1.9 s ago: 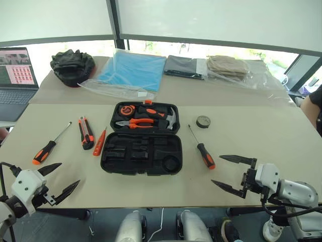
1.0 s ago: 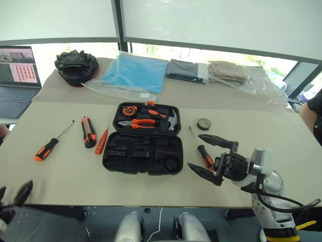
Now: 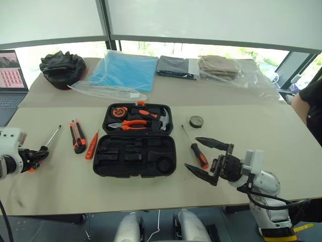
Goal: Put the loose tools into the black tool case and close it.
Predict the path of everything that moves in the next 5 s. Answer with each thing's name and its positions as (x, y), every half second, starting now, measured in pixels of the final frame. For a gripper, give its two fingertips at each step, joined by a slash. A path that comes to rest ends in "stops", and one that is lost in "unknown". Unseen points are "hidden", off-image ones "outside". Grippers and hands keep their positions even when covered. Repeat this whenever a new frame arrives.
black and orange screwdriver: (42, 151) (59, 129) (136, 138) (131, 139) (130, 140) stops
black and orange screwdriver: (197, 151) (202, 151) (198, 151) (199, 151) (201, 151) (201, 151) (201, 151) (200, 152) (200, 152) (200, 152) (205, 151)
orange voltage tester pen: (92, 147) (98, 144) (93, 146) (95, 145) stops
orange and black utility knife: (78, 137) (85, 134) (80, 136) (81, 135) (83, 134) stops
left gripper: (44, 148)/(48, 153) (69, 117)/(69, 125) (135, 137)/(135, 141) (130, 138)/(130, 142) (128, 139)/(128, 143) (134, 132)/(134, 137) (134, 135)/(134, 138) (135, 139)/(135, 141) (103, 148)/(105, 164) (106, 149)/(105, 176) (117, 149)/(119, 177)
right gripper: (195, 138)/(184, 164) (205, 133)/(193, 159) (210, 131)/(196, 155) (208, 134)/(194, 157) (206, 134)/(193, 158) (206, 135)/(192, 158) (206, 136)/(193, 159) (208, 139)/(195, 161) (233, 161)/(216, 176) (223, 151)/(206, 162) (213, 149)/(202, 155)

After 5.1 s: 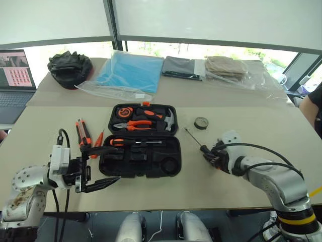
black tool case: (141, 141) (133, 142) (136, 142) stops
black and orange screwdriver: (131, 142) (122, 144) (125, 143) stops
black and orange screwdriver: (206, 151) (182, 119) (160, 137) (149, 147) (149, 150) (149, 151) (149, 151) (149, 151) (150, 151) stops
orange voltage tester pen: (98, 146) (88, 150) (91, 148) (92, 147) stops
orange and black utility knife: (84, 136) (73, 141) (77, 139) stops
roll of black tape: (201, 123) (191, 121) (195, 122) (196, 122) stops
left gripper: (119, 149)/(121, 177) (99, 152)/(106, 173) (85, 158)/(97, 177) (79, 155)/(95, 175) (80, 153)/(95, 173) (80, 152)/(95, 172) (81, 153)/(96, 173) (76, 154)/(91, 173) (74, 154)/(88, 169) (80, 151)/(91, 162) (87, 149)/(95, 155)
right gripper: (212, 150)/(203, 155) (184, 119)/(183, 129) (160, 136)/(160, 142) (149, 143)/(150, 149) (152, 138)/(151, 150) (144, 135)/(143, 142) (141, 146)/(141, 149) (140, 147)/(140, 150) (151, 142)/(151, 151) (169, 137)/(166, 153) (188, 133)/(181, 156)

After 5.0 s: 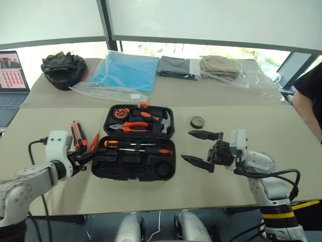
orange voltage tester pen: (93, 147) (97, 145) (99, 141) (114, 147) (118, 153) (121, 152) stops
left gripper: (87, 149)/(95, 155) (92, 148)/(100, 149) (94, 143)/(101, 144) (108, 145)/(109, 155) (114, 148)/(113, 158) (115, 147)/(114, 157) (114, 148)/(114, 158) (117, 145)/(113, 161) (126, 142)/(122, 151) (121, 149)/(124, 155) (124, 153)/(127, 155)
right gripper: (188, 133)/(181, 156) (187, 133)/(179, 156) (183, 137)/(176, 161) (185, 142)/(181, 169) (178, 141)/(173, 169) (173, 144)/(169, 172) (171, 146)/(167, 174) (173, 151)/(170, 178) (174, 153)/(171, 180) (174, 151)/(171, 177) (175, 151)/(172, 177)

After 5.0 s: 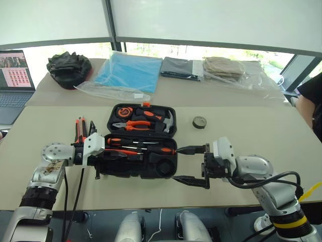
orange and black utility knife: (81, 134) (80, 134) (78, 135) (78, 136) (83, 134) (78, 136) (82, 133) (95, 135) (125, 168) (128, 165) (131, 170)
left gripper: (124, 153)/(127, 155) (113, 145)/(119, 150) (100, 138)/(109, 145) (40, 155)/(66, 158) (27, 175)/(52, 169) (70, 138)/(89, 135) (79, 132)/(89, 132) (91, 132)/(99, 140) (116, 163)/(120, 175) (120, 160)/(123, 172) (125, 158)/(127, 173)
right gripper: (175, 151)/(172, 177) (176, 150)/(173, 177) (177, 150)/(174, 176) (178, 143)/(173, 169) (185, 131)/(176, 154) (179, 132)/(171, 156) (179, 133)/(170, 158) (185, 140)/(178, 165) (185, 141)/(178, 168) (183, 141)/(176, 168) (181, 142)/(174, 168)

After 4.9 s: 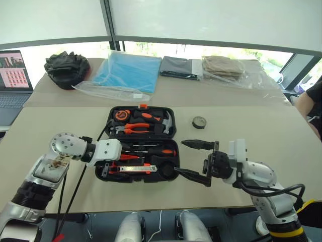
roll of black tape: (199, 123) (200, 123) (201, 123) (201, 124) (199, 124) (198, 123) (198, 123) (172, 139) (169, 162) (171, 171) (171, 172)
left gripper: (122, 162)/(124, 175) (133, 149)/(134, 166) (128, 160)/(132, 164) (125, 152)/(127, 161) (106, 136)/(113, 153) (103, 125)/(111, 144) (111, 134)/(119, 156) (104, 156)/(108, 183) (99, 161)/(102, 189) (88, 152)/(96, 176) (84, 139)/(91, 147)
right gripper: (181, 142)/(174, 168) (181, 143)/(174, 167) (183, 142)/(175, 166) (197, 142)/(187, 164) (214, 144)/(203, 162) (205, 121)/(195, 137) (198, 119)/(192, 131) (172, 137)/(170, 146) (169, 160)/(167, 172) (173, 167)/(175, 180) (185, 144)/(186, 148)

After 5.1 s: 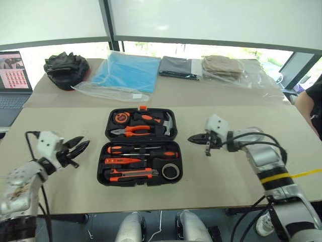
black tool case: (140, 148) (148, 148) (151, 154) (152, 158) (153, 160) (153, 153) (154, 139) (152, 167) (156, 167) (147, 164) (148, 163)
black and orange screwdriver: (129, 149) (137, 150) (139, 156) (140, 160) (140, 162) (141, 157) (143, 143) hidden hidden hidden hidden
black and orange screwdriver: (156, 154) (163, 156) (166, 162) (167, 165) (168, 167) (168, 162) (170, 146) hidden hidden hidden hidden
orange voltage tester pen: (122, 161) (130, 162) (132, 168) (133, 173) (133, 175) (135, 170) (139, 156) hidden hidden hidden hidden
orange and black utility knife: (132, 175) (140, 176) (143, 183) (144, 188) (144, 191) (145, 185) (150, 169) hidden hidden hidden hidden
roll of black tape: (171, 171) (179, 172) (183, 180) (184, 184) (185, 187) (186, 181) (189, 163) hidden hidden hidden hidden
left gripper: (84, 137)/(90, 141) (114, 142)/(116, 144) (117, 143)/(119, 146) (119, 142)/(120, 145) (118, 141)/(119, 144) (117, 135)/(117, 138) (113, 127)/(114, 131) (107, 157)/(107, 164) (101, 142)/(104, 147) (117, 147)/(117, 150) (106, 148)/(106, 150)
right gripper: (188, 139)/(188, 140) (181, 141)/(182, 143) (184, 142)/(184, 145) (184, 140)/(185, 143) (183, 139)/(184, 142) (184, 132)/(184, 135) (190, 119)/(190, 124) (201, 145)/(199, 157) (208, 186)/(207, 190) (186, 171)/(186, 173) (188, 147)/(188, 149)

